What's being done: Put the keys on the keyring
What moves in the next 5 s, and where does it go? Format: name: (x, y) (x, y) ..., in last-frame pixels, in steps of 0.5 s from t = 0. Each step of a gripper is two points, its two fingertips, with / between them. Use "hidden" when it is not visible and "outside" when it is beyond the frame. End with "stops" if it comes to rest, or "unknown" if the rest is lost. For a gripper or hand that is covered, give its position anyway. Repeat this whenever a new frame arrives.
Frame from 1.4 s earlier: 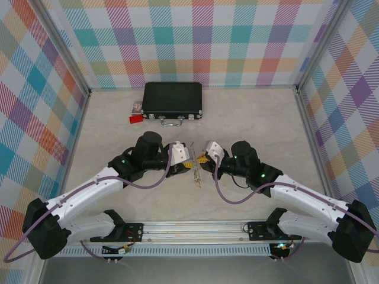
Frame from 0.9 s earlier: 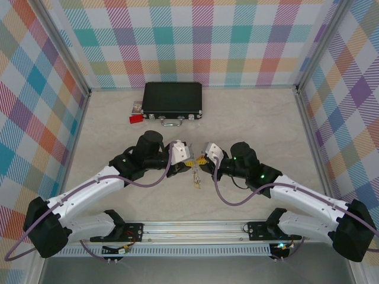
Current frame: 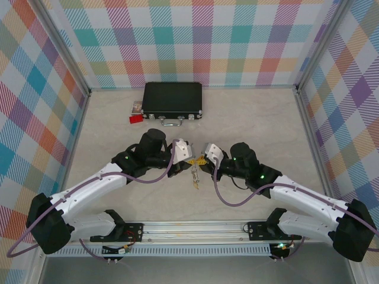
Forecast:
large metal keyring: (194, 164) (194, 161) (195, 157) stops
robot's left gripper: (194, 161)/(194, 161) (194, 157)/(194, 157) (194, 152)/(194, 152) (195, 151)/(195, 151) (196, 151)/(196, 151) (197, 151)/(197, 151) (196, 149)/(196, 149) (195, 151)/(195, 151) stops
robot's right gripper: (197, 162)/(197, 162) (203, 158)/(207, 152) (200, 161)/(205, 154) (199, 160)/(202, 154) (200, 157)/(200, 157) (198, 160)/(199, 158) (205, 161)/(207, 158) (201, 158)/(203, 154) (199, 156)/(201, 152) (197, 158)/(198, 154) (197, 157)/(197, 157)

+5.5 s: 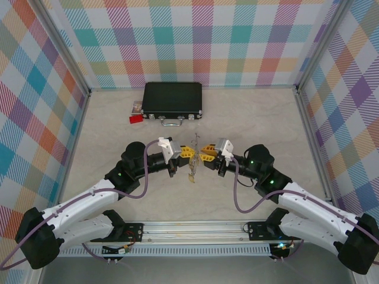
large metal keyring: (194, 156) (194, 156) (195, 157) (196, 157) (195, 159) (193, 163) (191, 166) stops
key with yellow tag: (197, 157) (196, 157) (197, 158) (199, 160) (198, 160) (197, 163) (195, 166) stops
robot's left gripper: (195, 153)/(195, 153) (195, 153)/(195, 153) (195, 154)/(195, 154) (196, 154)/(196, 154) (190, 152)/(193, 158) (184, 160)/(185, 165) (187, 165)/(188, 169) (188, 165)/(189, 168) (186, 161)/(187, 165) (188, 164)/(189, 167) (189, 164)/(189, 166)
robot's right gripper: (200, 155)/(202, 150) (198, 157)/(200, 151) (197, 157)/(199, 154) (198, 156)/(198, 156) (199, 156)/(199, 156) (197, 162)/(197, 162) (194, 166)/(194, 166) stops

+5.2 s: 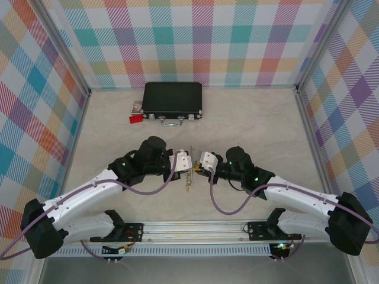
large metal keyring: (189, 167) (191, 163) (190, 159) (192, 153) (194, 150) (194, 152) (194, 153) (195, 154) (194, 157) stops
key with yellow tag: (194, 169) (194, 165) (193, 159) (195, 155) (198, 152) (199, 152) (198, 153) (197, 155) (196, 158) (198, 159) (198, 160)
robot's left gripper: (190, 166)/(190, 166) (191, 162)/(191, 162) (191, 156)/(191, 156) (194, 149)/(194, 149) (195, 148)/(195, 148) (196, 149)/(196, 149) (196, 149)/(196, 149) (196, 148)/(196, 148) (197, 152)/(197, 152) (197, 155)/(197, 155) (197, 156)/(197, 156)
robot's right gripper: (193, 166)/(193, 166) (194, 163)/(196, 158) (196, 161)/(199, 154) (197, 160)/(201, 152) (198, 155)/(202, 149) (199, 152)/(199, 152) (196, 155)/(197, 154) (204, 154)/(208, 148) (205, 154)/(209, 147) (199, 158)/(202, 151) (198, 159)/(199, 154)

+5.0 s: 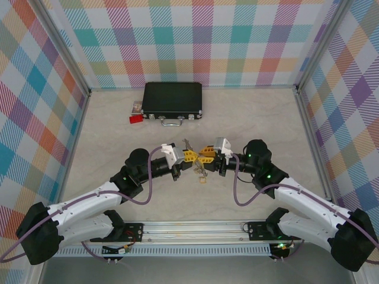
large metal keyring: (195, 159) (195, 160) (194, 160) (193, 164) (191, 166) (190, 168) (189, 169) (189, 169) (190, 168) (191, 165) (192, 160)
key with yellow tag: (198, 160) (200, 160) (198, 159) (197, 164) (196, 166) (194, 168) (194, 169) (194, 170) (195, 170) (196, 168) (197, 164)
robot's left gripper: (197, 156)/(197, 156) (197, 157)/(197, 157) (194, 155)/(196, 159) (188, 161)/(189, 165) (186, 168)/(187, 171) (187, 165)/(188, 169) (188, 164)/(189, 167) (189, 165)/(189, 168) (189, 166)/(190, 168) (190, 166)/(190, 166) (192, 154)/(193, 155)
robot's right gripper: (198, 159)/(199, 154) (199, 157)/(199, 156) (200, 157)/(200, 157) (197, 162)/(197, 161) (194, 165)/(194, 164) (193, 166)/(193, 166) (192, 167)/(192, 167) (192, 168)/(192, 167) (192, 168)/(192, 168) (193, 167)/(194, 162) (199, 156)/(203, 149)

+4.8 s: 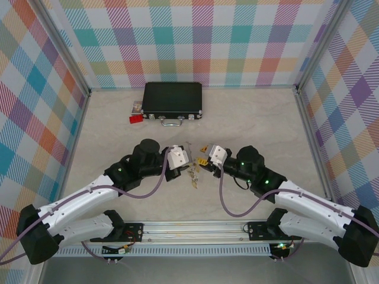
large metal keyring: (191, 164) (192, 155) (194, 146) (194, 146) (194, 146) (196, 148) (198, 154) (197, 155) (198, 154) (199, 153) (193, 152)
key with yellow tag: (197, 167) (198, 159) (198, 150) (198, 149) (201, 150) (202, 148) (203, 147) (204, 147) (205, 147) (205, 147) (198, 147)
robot's left gripper: (191, 161)/(191, 161) (194, 147)/(194, 147) (194, 142)/(194, 142) (195, 143)/(195, 143) (198, 144)/(198, 144) (197, 145)/(197, 145) (198, 149)/(198, 149) (197, 153)/(197, 153) (194, 149)/(198, 155) (184, 136)/(198, 156) (166, 133)/(185, 150)
robot's right gripper: (197, 158)/(200, 151) (200, 155)/(204, 148) (199, 156)/(204, 148) (197, 152)/(200, 147) (196, 152)/(197, 151) (202, 147)/(202, 147) (202, 148)/(202, 148) (202, 148)/(203, 148) (204, 147)/(204, 146) (205, 145)/(205, 145) (201, 145)/(201, 145)

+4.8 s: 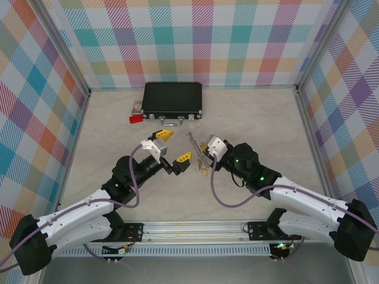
large metal keyring: (198, 153) (186, 151) (174, 150) (167, 152) (170, 151) (178, 152) (184, 152) (189, 152) stops
key with yellow tag: (203, 147) (190, 147) (176, 146) (170, 148) (173, 150) (179, 158) (184, 158) (187, 158) stops
robot's left gripper: (174, 133)/(191, 151) (155, 135)/(175, 149) (143, 136)/(165, 148) (139, 137)/(161, 147) (138, 137)/(161, 146) (139, 137)/(162, 147) (141, 139)/(164, 148) (144, 142)/(166, 151) stops
robot's right gripper: (203, 145)/(203, 145) (193, 146)/(193, 146) (177, 145)/(177, 145) (172, 149)/(172, 149) (180, 149)/(180, 149) (188, 150)/(188, 150) (195, 149)/(195, 149) (203, 152)/(204, 152) (206, 152)/(206, 152) (207, 153)/(210, 151) (215, 151)/(221, 149)

